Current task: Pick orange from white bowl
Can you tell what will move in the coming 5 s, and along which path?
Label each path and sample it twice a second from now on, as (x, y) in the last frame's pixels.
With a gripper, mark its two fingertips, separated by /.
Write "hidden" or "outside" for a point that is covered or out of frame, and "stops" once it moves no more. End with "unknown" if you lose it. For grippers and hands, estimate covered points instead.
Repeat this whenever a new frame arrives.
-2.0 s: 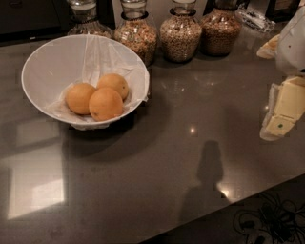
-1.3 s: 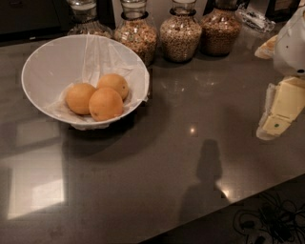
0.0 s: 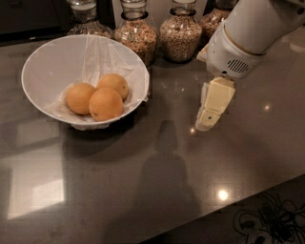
robot gripper: (201, 127)/(198, 58) (176, 129)/(188, 62) (147, 122)/(177, 61) (139, 119)/(172, 59) (131, 122)/(164, 63) (112, 122)/(146, 70) (95, 117)/(131, 72) (93, 119)/(131, 73) (91, 121)/(130, 73) (94, 111)/(123, 79) (94, 111)/(120, 84)

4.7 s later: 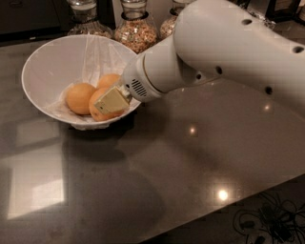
orange: (106, 104) (106, 104) (106, 104) (106, 104) (109, 102) (110, 101) (109, 101) (105, 100) (102, 94) (106, 92) (112, 79)
robot gripper: (96, 107)/(121, 83) (93, 113)/(119, 84) (91, 115)/(117, 84) (90, 115)/(115, 84) (90, 116)/(112, 85) (91, 116)/(113, 85) (91, 117)/(113, 86) (90, 116)/(112, 83) (88, 113)/(111, 77) (95, 113)/(115, 75) (102, 100)/(121, 62)

